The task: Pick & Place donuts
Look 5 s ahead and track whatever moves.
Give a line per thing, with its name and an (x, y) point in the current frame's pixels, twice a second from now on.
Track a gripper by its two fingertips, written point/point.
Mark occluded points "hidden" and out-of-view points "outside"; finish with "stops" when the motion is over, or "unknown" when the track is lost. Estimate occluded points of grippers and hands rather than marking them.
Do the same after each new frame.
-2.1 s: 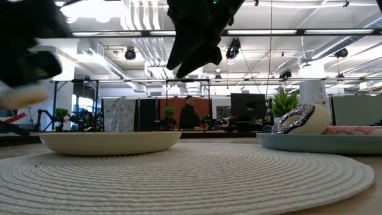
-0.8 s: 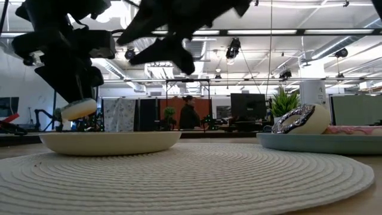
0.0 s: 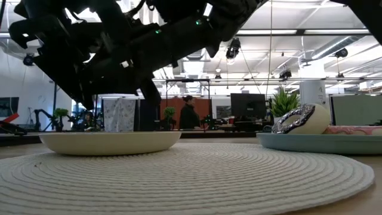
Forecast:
white donut with chocolate drizzle: hidden hidden hidden hidden hidden hidden (86, 31) (92, 26) (105, 30) (113, 35) (120, 38)
robot's left gripper: (91, 104)/(83, 99) (58, 95)/(42, 87) outside outside outside outside (84, 21)/(84, 21) (93, 18)/(93, 18) (101, 28)/(101, 28) (113, 28)/(113, 28) (120, 24)/(120, 24)
robot's right gripper: (76, 85)/(84, 92) (113, 86)/(119, 91) (144, 88)/(148, 92) (145, 89)/(150, 93) (145, 89)/(150, 93) (146, 74)/(150, 79) (139, 38)/(143, 50) (124, 21)/(133, 39) (117, 20)/(125, 38) (120, 23)/(127, 41) (123, 29)/(127, 39)

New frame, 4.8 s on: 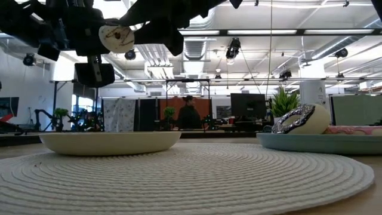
white donut with chocolate drizzle: (117, 38) (125, 38) (138, 77) (151, 115) hidden hidden hidden hidden hidden hidden hidden
robot's left gripper: (117, 30)/(117, 30) (125, 30)/(125, 29) (122, 81)/(122, 65) (90, 90)/(87, 75) (78, 92)/(74, 78) (61, 101)/(53, 88) (61, 116)/(57, 109) (62, 130)/(60, 125) (64, 131)/(62, 126) (42, 104)/(32, 94) outside
robot's right gripper: (122, 25)/(127, 40) (128, 39)/(129, 40) (146, 62)/(146, 62) (146, 116)/(149, 119) (155, 122)/(164, 127) (125, 81)/(130, 92) (99, 114)/(103, 119) (114, 137)/(120, 140) (94, 129)/(101, 133) (108, 105)/(113, 109) (149, 89)/(158, 96)

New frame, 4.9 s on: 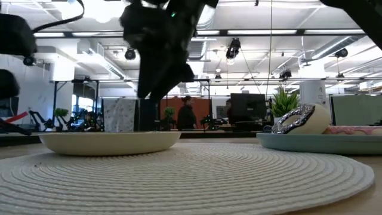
robot's left gripper: outside outside outside outside outside (117, 108)/(117, 108) (112, 117)/(114, 111) (106, 48)/(102, 31) (70, 55)/(72, 37) (113, 14)/outside (114, 36)/(104, 20)
robot's right gripper: (142, 97)/(151, 103) (189, 76)/(195, 84) (223, 77)/(228, 87) (218, 77)/(224, 87) (217, 72)/(223, 82) (220, 55)/(228, 64) (226, 66)/(234, 74) (227, 44)/(234, 56) (286, 51)/(292, 66) (276, 10)/(275, 29) (283, 44)/(283, 60)

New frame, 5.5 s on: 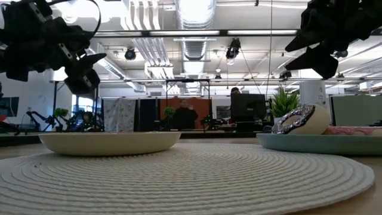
robot's left gripper: (103, 52)/(94, 36) (102, 55)/(94, 38) (97, 55)/(87, 43) (92, 60)/(83, 53) stops
robot's right gripper: (285, 53)/(286, 68) (285, 53)/(286, 68) (285, 53)/(286, 68) (285, 53)/(286, 68) (285, 53)/(285, 68) (285, 53)/(286, 68) (285, 53)/(285, 68) (287, 24)/(281, 38) (315, 25)/(299, 39) (315, 41)/(300, 51) (315, 44)/(300, 53)

